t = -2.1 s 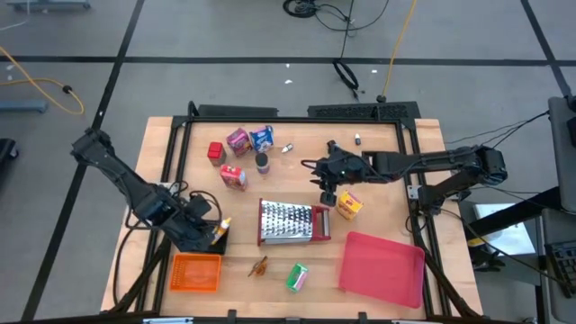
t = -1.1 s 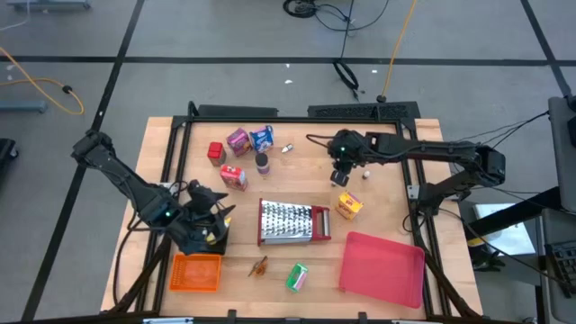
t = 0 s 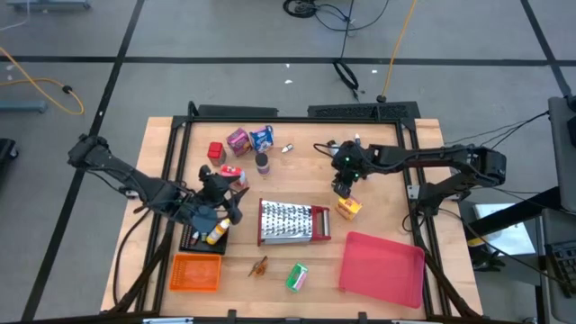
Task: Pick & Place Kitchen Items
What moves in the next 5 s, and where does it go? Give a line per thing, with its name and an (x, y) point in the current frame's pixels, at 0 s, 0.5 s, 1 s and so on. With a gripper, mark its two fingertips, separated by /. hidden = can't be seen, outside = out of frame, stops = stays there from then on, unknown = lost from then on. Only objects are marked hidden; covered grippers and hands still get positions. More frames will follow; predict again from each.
robot's right gripper: (333, 181)/(335, 177) (332, 184)/(334, 180) (334, 181)/(334, 179) (332, 178)/(333, 175) (334, 179)/(337, 175) (332, 183)/(335, 178) (330, 183)/(332, 179) (325, 183)/(327, 177) (316, 184)/(318, 177) (313, 189)/(315, 182) (316, 183)/(317, 181)

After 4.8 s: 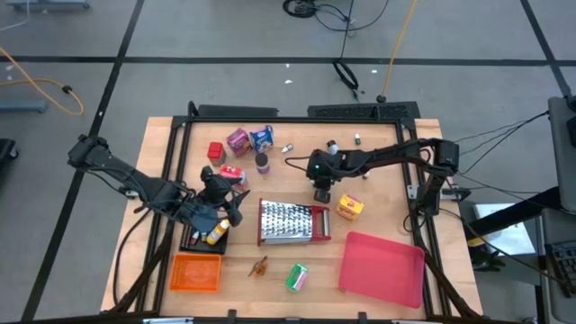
small dark bottle with white cap: (315, 184) (311, 177) (306, 179) (303, 188) (301, 188) (300, 189) (299, 189) (299, 190) (297, 191) (287, 195) (265, 200)
robot's left gripper: (243, 179)/(251, 190) (248, 178)/(255, 189) (271, 177)/(277, 189) (292, 183)/(295, 197) (298, 184)/(300, 198) (299, 185)/(301, 199) (300, 184)/(302, 199) (306, 186)/(307, 200) (307, 192)/(307, 198) (307, 196)/(307, 199) (278, 200)/(279, 203)
robot's right gripper: (316, 187)/(316, 184) (310, 177)/(311, 174) (301, 181)/(301, 178) (298, 192)/(297, 187) (296, 191)/(295, 187) (294, 193)/(293, 188) (294, 192)/(293, 187) (294, 193)/(293, 188) (292, 194)/(292, 190) (293, 194)/(292, 186) (302, 187)/(302, 177)

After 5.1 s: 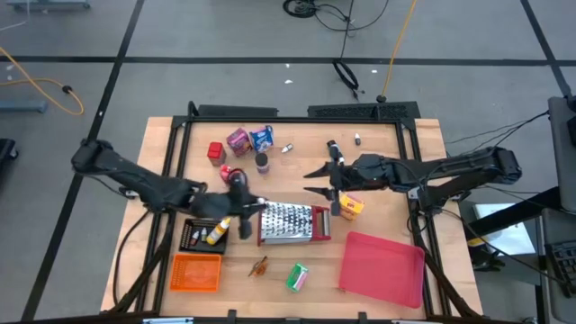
robot's left gripper: (268, 202)/(268, 205) (224, 224)/(225, 226) (197, 234)/(199, 235) (198, 235)/(202, 239) (199, 229)/(208, 237) (214, 209)/(223, 218) (226, 208)/(234, 218) (232, 207)/(239, 218) stops
robot's right gripper: (304, 188)/(304, 178) (306, 182)/(306, 173) (307, 181)/(307, 172) (322, 177)/(323, 168) (349, 189)/(350, 181) (358, 206)/(360, 196) (355, 209)/(358, 196) (353, 211)/(356, 197) stops

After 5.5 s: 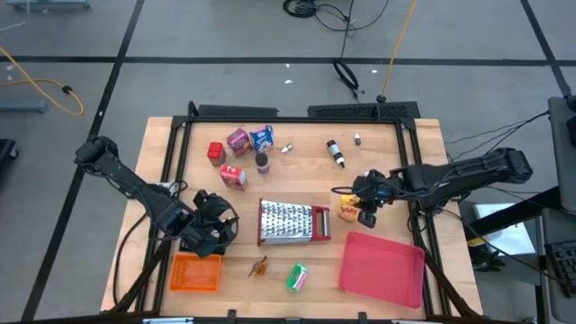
yellow Spam can: (351, 208) (362, 212) (376, 244) (390, 250) (402, 250) stops
robot's left gripper: (232, 206)/(239, 217) (234, 206)/(241, 217) (238, 209)/(245, 220) (242, 210)/(248, 222) (242, 209)/(248, 221) (242, 207)/(249, 219) (242, 207)/(249, 219) (242, 207)/(249, 219) (242, 203)/(249, 215) stops
robot's right gripper: (354, 205)/(355, 202) (366, 207)/(367, 205) (383, 235)/(383, 233) (400, 241)/(400, 239) (409, 243)/(411, 240) (407, 251)/(410, 246) (402, 256)/(407, 247) (399, 241)/(404, 233) (382, 212)/(387, 205) (377, 188)/(385, 182) (366, 179)/(374, 174)

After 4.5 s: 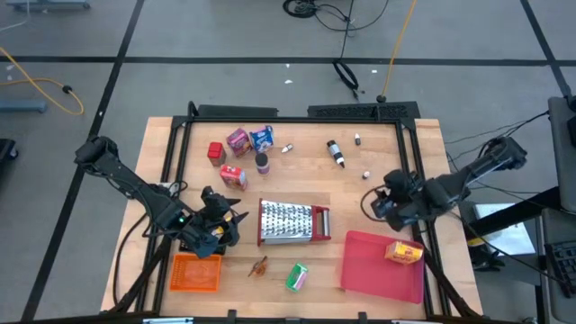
small red bottle with white cap: (365, 176) (365, 176) hidden hidden hidden (345, 167) stops
robot's right gripper: (377, 188)/(385, 182) (366, 179)/(374, 174) (361, 179)/(368, 174) (362, 176)/(369, 172) (362, 173)/(366, 170) (363, 172)/(363, 172) (350, 169)/(353, 167) (349, 152)/(356, 148) (350, 147)/(359, 142) (351, 142)/(360, 138) (353, 141)/(360, 139)

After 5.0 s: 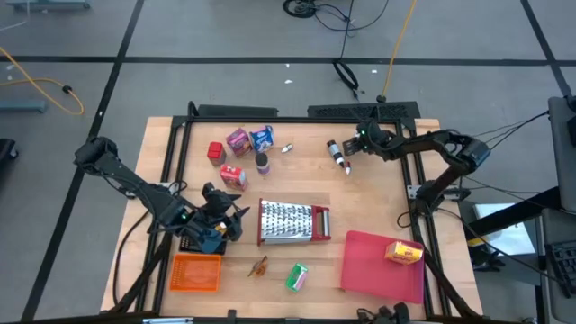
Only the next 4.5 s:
small green bottle with white cap: (357, 139) (350, 139) (330, 148) (326, 172) (323, 196) (319, 211) (316, 212) (314, 213) (312, 214) (309, 216)
robot's left gripper: (242, 196)/(250, 207) (245, 193)/(253, 205) (259, 187)/(267, 200) (278, 190)/(281, 206) (302, 199)/(302, 216) (308, 204)/(305, 222) (315, 207)/(312, 225) (322, 214)/(319, 227) (320, 219)/(319, 222) (316, 218)/(315, 221)
robot's right gripper: (353, 141)/(360, 139) (347, 140)/(349, 139) (328, 152)/(329, 150) (321, 184)/(321, 181) (324, 209)/(323, 206) (315, 214)/(314, 210) (312, 212)/(311, 208) (312, 215)/(311, 211) (312, 215)/(311, 211) (315, 220)/(311, 211)

